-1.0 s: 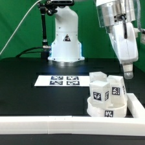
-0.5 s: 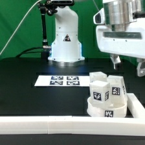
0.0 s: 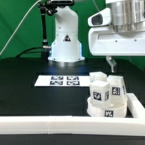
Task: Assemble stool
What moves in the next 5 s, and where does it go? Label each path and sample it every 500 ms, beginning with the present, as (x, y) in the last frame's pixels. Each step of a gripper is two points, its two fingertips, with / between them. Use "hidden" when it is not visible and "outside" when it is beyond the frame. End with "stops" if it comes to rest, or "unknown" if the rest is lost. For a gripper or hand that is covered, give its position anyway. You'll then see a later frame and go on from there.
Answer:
white stool leg: (116, 91) (116, 91) (116, 91) (116, 91) (116, 91) (116, 91) (117, 91) (118, 91) (119, 91) (119, 91) (121, 92)
white stool leg: (100, 95) (100, 95) (100, 95) (100, 95) (100, 95) (100, 95) (99, 95) (98, 94) (98, 94) (97, 94) (96, 94)
gripper: (119, 72)/(144, 73) (116, 75)/(142, 71) (115, 76)/(136, 71) (119, 79)/(129, 72) (119, 83)/(124, 75) (117, 86)/(121, 79) (116, 84)/(121, 80) (113, 84)/(125, 82) (113, 83)/(127, 82) (114, 82)/(127, 83) (117, 82)/(127, 84)

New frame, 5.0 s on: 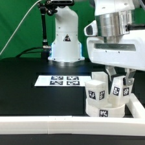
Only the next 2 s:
white stool leg: (121, 92) (122, 92) (121, 92) (123, 92) (125, 92)
round white stool seat: (105, 107) (106, 107) (105, 107) (107, 106) (110, 106)
white stool leg: (96, 94) (97, 94) (94, 93) (95, 91) (96, 90)
white stool leg: (100, 85) (100, 85) (101, 85) (106, 84) (110, 84)
gripper: (117, 82)/(127, 84) (120, 81)/(126, 84) (122, 82)/(121, 85) (129, 82)/(124, 85) (132, 81)/(122, 86)

